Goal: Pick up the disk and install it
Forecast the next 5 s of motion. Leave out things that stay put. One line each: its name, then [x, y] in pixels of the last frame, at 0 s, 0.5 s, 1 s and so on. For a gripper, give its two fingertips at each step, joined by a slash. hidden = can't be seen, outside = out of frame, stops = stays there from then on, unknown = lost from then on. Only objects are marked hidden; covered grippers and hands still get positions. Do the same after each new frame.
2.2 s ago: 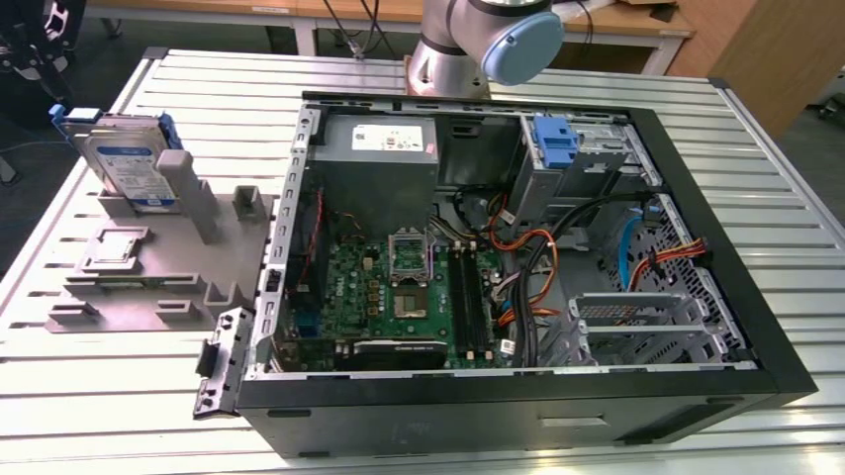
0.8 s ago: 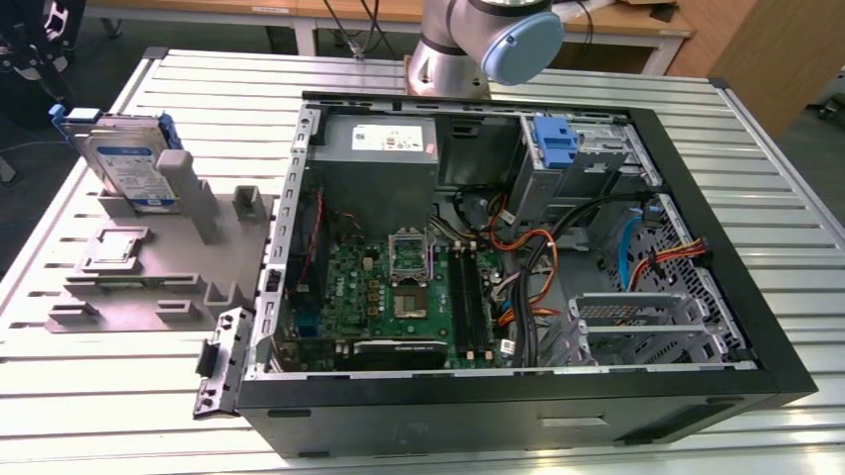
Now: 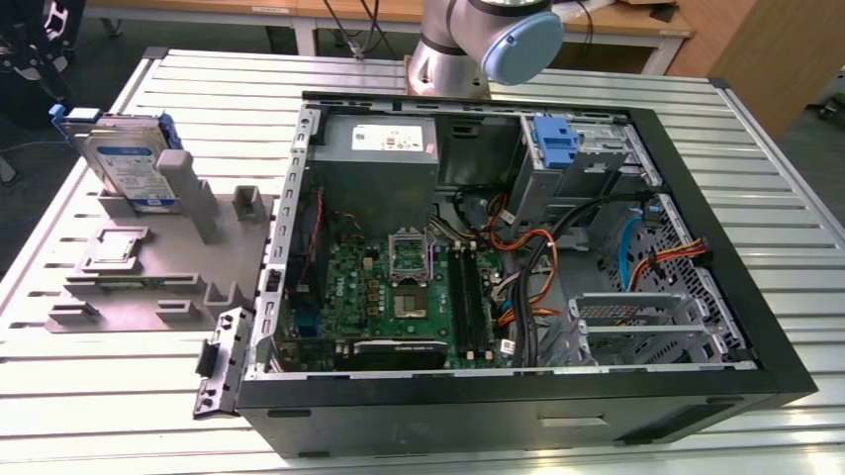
gripper: [65, 99]/[64, 99] [65, 99]/[64, 99] [65, 99]/[64, 99] [64, 99]/[64, 100] [64, 100]/[64, 100] [64, 101]/[64, 101] [64, 101]/[64, 101] [64, 102]/[64, 102] [64, 101]/[64, 102] [68, 103]/[67, 104] [79, 101]/[64, 116]

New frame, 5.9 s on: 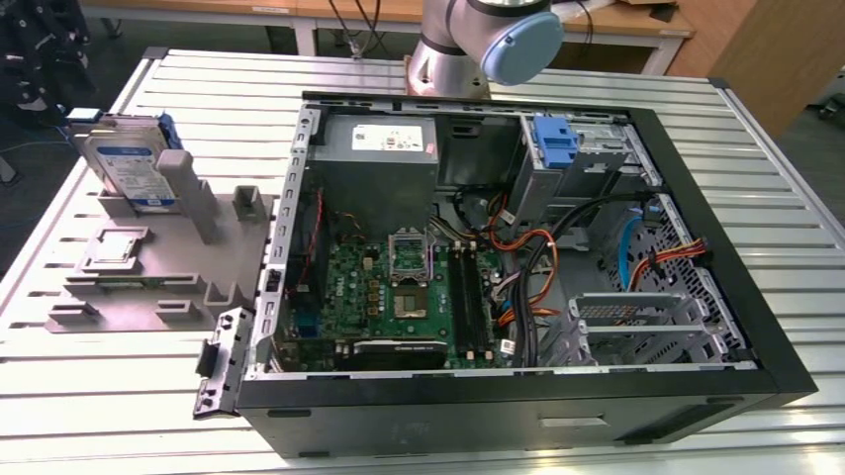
gripper: [88, 100]/[64, 128] [90, 98]/[62, 129] [94, 103]/[68, 134] [98, 107]/[72, 137] [101, 113]/[76, 144] [103, 120]/[79, 150] [105, 125]/[82, 156] [108, 127]/[85, 158] [110, 130]/[87, 160] [108, 134]/[89, 159] [107, 137]/[92, 158]

